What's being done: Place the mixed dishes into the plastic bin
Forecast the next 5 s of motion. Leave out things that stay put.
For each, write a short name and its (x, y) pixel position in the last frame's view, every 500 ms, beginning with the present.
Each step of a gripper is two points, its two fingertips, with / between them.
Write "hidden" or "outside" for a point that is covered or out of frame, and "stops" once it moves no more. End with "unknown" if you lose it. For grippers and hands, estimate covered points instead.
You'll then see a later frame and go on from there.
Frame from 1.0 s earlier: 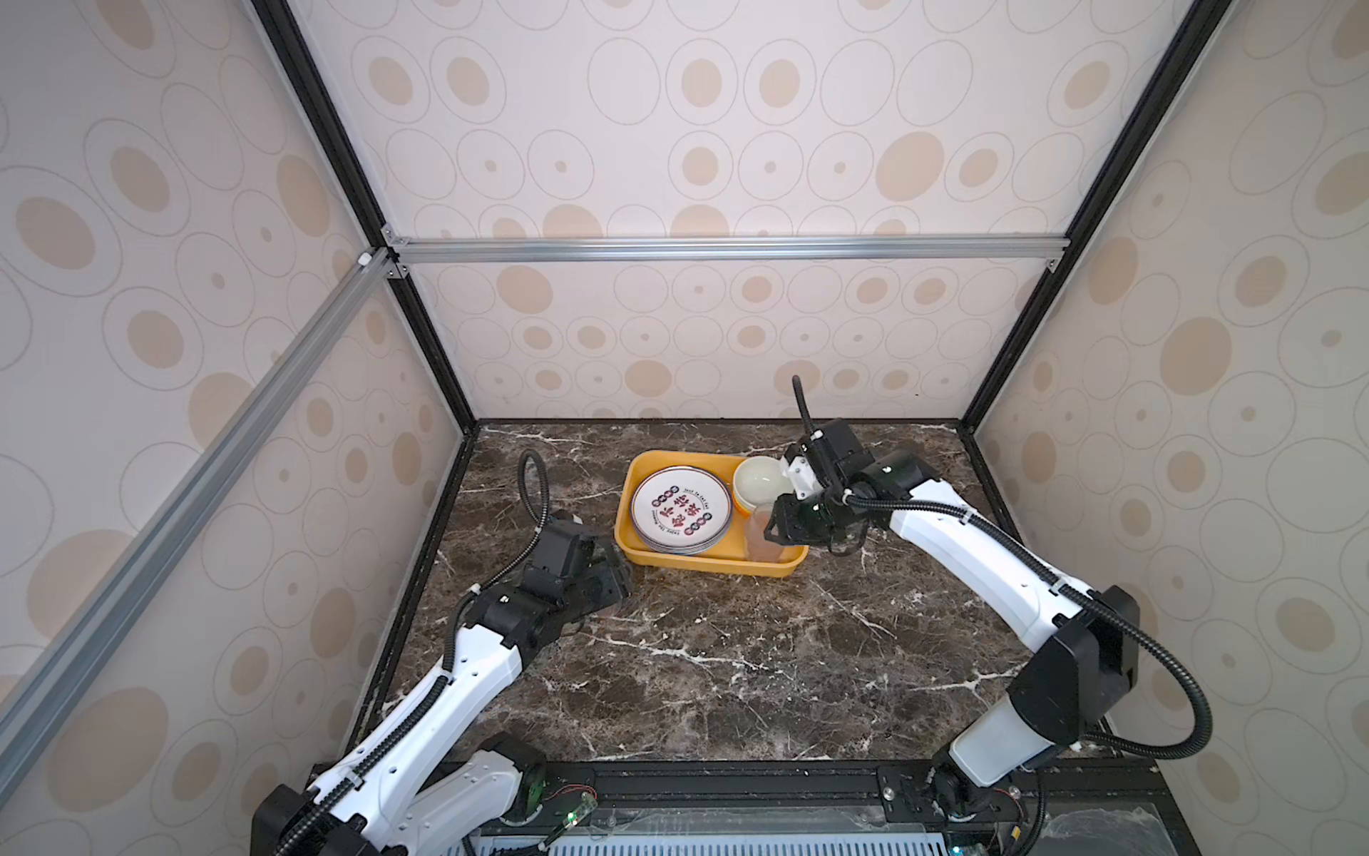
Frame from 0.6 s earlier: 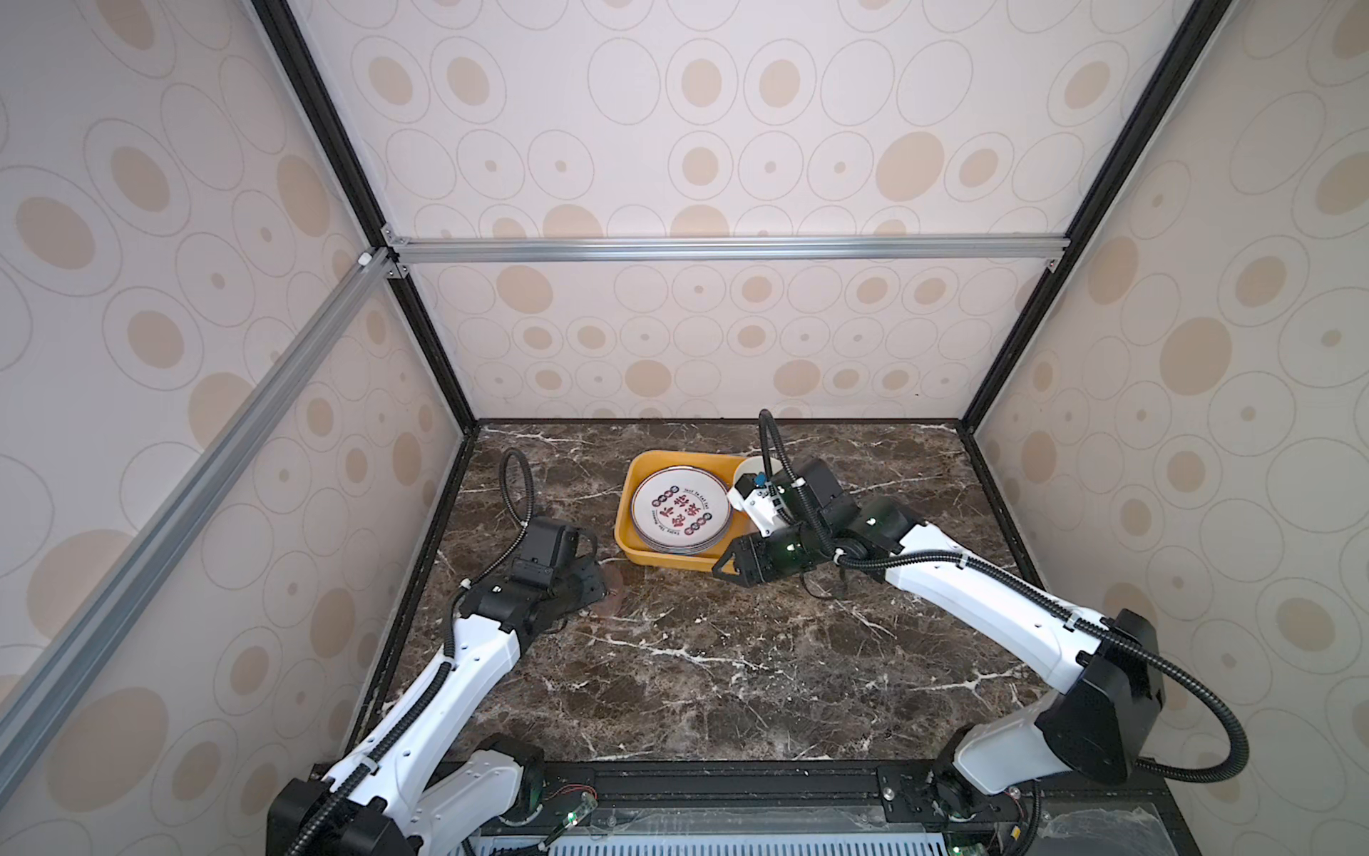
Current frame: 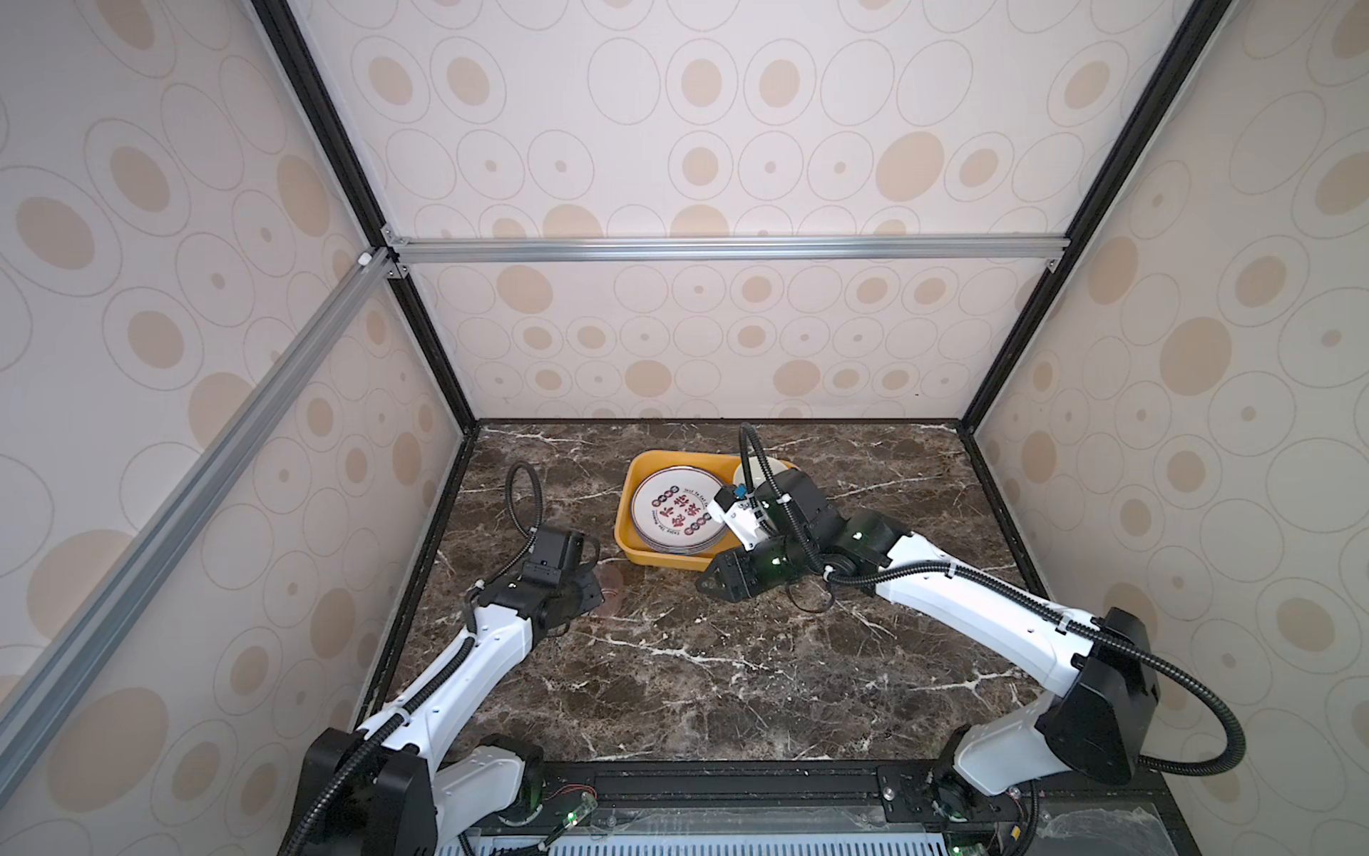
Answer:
translucent pink cup: (607, 586) (607, 586) (618, 588) (661, 576) (700, 571) (715, 568) (716, 562) (723, 546) (761, 516) (777, 506) (782, 503)
robot's left gripper: (573, 596)/(588, 588) (579, 595)/(582, 593) (590, 594)/(592, 594) (635, 575)/(637, 574) (678, 565)/(680, 564) (689, 561)/(690, 561) (694, 551)/(697, 551) (690, 540)/(707, 537) (679, 546)/(702, 541) stops
robot's right gripper: (694, 586)/(711, 579) (695, 586)/(712, 579) (704, 582)/(724, 576) (732, 557)/(755, 555) (723, 548)/(744, 547) (714, 546)/(731, 545) (725, 550)/(730, 549) (741, 542)/(742, 542) (780, 512)/(781, 512) (808, 492)/(809, 492) (803, 499)/(804, 500)

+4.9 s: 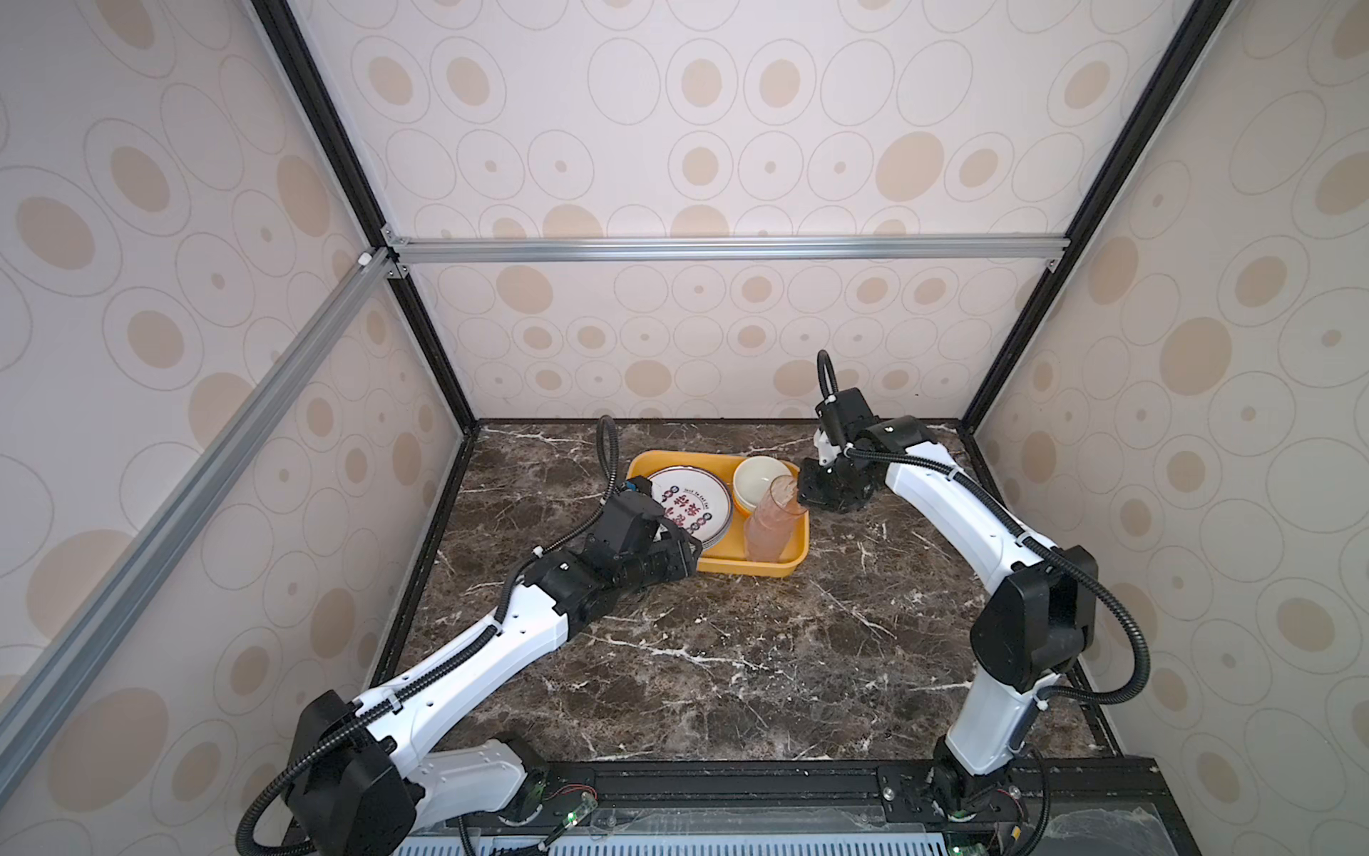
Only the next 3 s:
robot's left gripper: (678, 552)/(701, 546) (677, 556)/(700, 551) (676, 559)/(698, 553) (673, 557)/(696, 551) (621, 538)/(669, 520) (531, 507)/(587, 490) (489, 553)/(544, 534)
robot's right gripper: (802, 500)/(803, 500) (801, 503)/(802, 503) (796, 511)/(800, 512) (794, 508)/(807, 511) (797, 493)/(846, 503) (866, 488)/(923, 502) (904, 530)/(961, 547)

